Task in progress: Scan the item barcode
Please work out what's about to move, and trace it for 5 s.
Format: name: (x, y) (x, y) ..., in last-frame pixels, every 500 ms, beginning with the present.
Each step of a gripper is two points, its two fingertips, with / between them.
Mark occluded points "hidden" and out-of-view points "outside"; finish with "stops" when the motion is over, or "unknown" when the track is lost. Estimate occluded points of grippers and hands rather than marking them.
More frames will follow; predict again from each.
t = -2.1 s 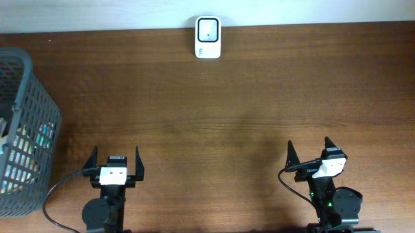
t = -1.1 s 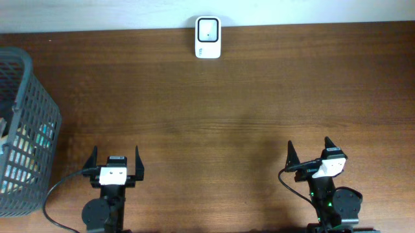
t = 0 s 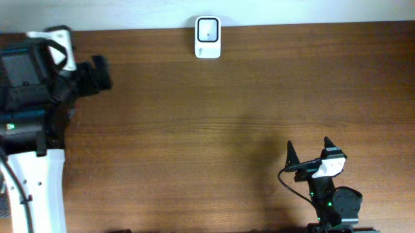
pale yellow snack bag: hidden (16, 159) (14, 154) (13, 148) (121, 80) (198, 111) (212, 122) stops
left gripper: (101, 57)/(108, 87) outside outside outside (137, 52)/(139, 78) (196, 81)/(196, 101) outside outside outside outside (113, 65)/(121, 88)

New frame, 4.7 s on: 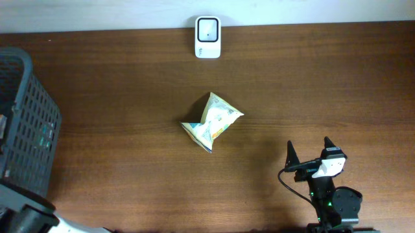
grey plastic basket: (25, 131) (25, 131) (25, 131) (25, 131) (25, 131) (25, 131) (25, 131) (27, 132) (29, 133) stops
green drink pouch: hidden (112, 58) (160, 77) (207, 96) (254, 115) stops
teal tissue pack: (44, 135) hidden hidden hidden (44, 135) (44, 135) (44, 135) (47, 137) (50, 140) hidden (180, 104)
orange tissue pack: (1, 126) (1, 126) (1, 126) (1, 126) (1, 126) (1, 126) (1, 126) hidden hidden hidden (10, 125)
left gripper: outside (113, 65)/(121, 88) outside outside outside outside outside outside outside outside (177, 76)/(175, 96)

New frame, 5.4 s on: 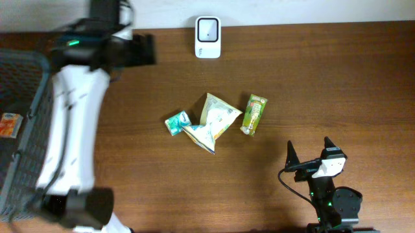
green drink pouch: (254, 115) (254, 115) (254, 115) (254, 115) (254, 115) (254, 115) (254, 115) (254, 114) (255, 114) (254, 116) (246, 100)
teal tissue pack: (178, 123) (178, 123) (178, 123) (180, 120) (182, 116) (185, 113) stops
orange tissue pack: (10, 125) hidden hidden hidden hidden (172, 130) (172, 132) stops
left gripper: (152, 36)/(154, 63) (86, 72)/(85, 95) (19, 107)/(16, 128) (69, 103)/(67, 125) (118, 99)/(119, 122) (168, 95)/(170, 118) (142, 94)/(142, 119) (132, 93)/(130, 120) stops
right gripper: (290, 141)/(327, 137) (290, 141)/(327, 137) (290, 141)/(327, 137) (290, 141)/(327, 137) (290, 141)/(327, 137) (290, 141)/(327, 137) (282, 135)/(318, 128) (272, 131)/(295, 119) (259, 129)/(264, 111) (260, 125)/(260, 114) (252, 114)/(255, 108)

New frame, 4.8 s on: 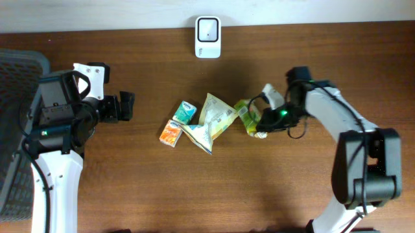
green drink pouch: (250, 118) (241, 73) (237, 86) (232, 50) (225, 12) (212, 17) (259, 71) (279, 103) (300, 121) (320, 95) (322, 95)
right gripper: (257, 129)/(261, 122) (245, 92)/(246, 88) (246, 105)/(246, 94) (239, 64)/(242, 57) (230, 22)/(235, 19) (220, 24)/(224, 21) (267, 83)/(265, 70) (281, 116)/(281, 102) (296, 135)/(300, 121) (289, 109)/(299, 98) (201, 114)/(211, 114)

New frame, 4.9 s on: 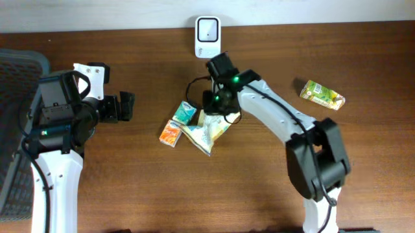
pale yellow snack bag: (209, 126) (211, 130) (227, 115) (233, 114) (243, 103) (245, 103) (245, 103) (239, 103) (242, 104) (246, 76) (230, 33)
teal tissue pack: (185, 113) (184, 115) (184, 115) (184, 122) stops
right gripper: (206, 113)/(215, 113) (180, 118)/(193, 116) (235, 126)/(246, 126) (239, 116)/(250, 117) (243, 86)/(252, 87) (231, 112)/(237, 110) (255, 98)/(261, 93) (253, 104)/(256, 100) (257, 104)/(259, 100) (260, 78)/(261, 74) (228, 40)/(229, 33)

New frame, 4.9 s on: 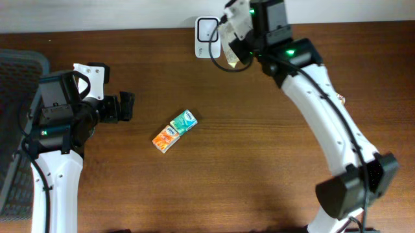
pale yellow snack bag: (232, 38) (224, 13) (225, 13) (227, 13) (242, 21) (282, 78) (315, 128) (323, 118) (335, 104) stops
green drink pouch: (322, 95) (322, 95) (322, 95) (322, 95) (322, 95) (322, 95) (322, 95) hidden (331, 81) stops
teal tissue pack: (184, 122) (184, 122) (184, 122) (184, 122) (184, 122) (184, 122) (184, 122) (184, 122) (184, 123) (197, 130) (200, 131)
right gripper: (232, 48)/(231, 40) (213, 6)/(219, 5) (213, 5)/(220, 4) (216, 5)/(222, 3) (241, 24)/(244, 21) (271, 82)/(274, 72) (285, 126)/(290, 116) (268, 120)/(274, 116) (196, 110)/(199, 97) (210, 119)/(210, 104) (202, 126)/(209, 125)

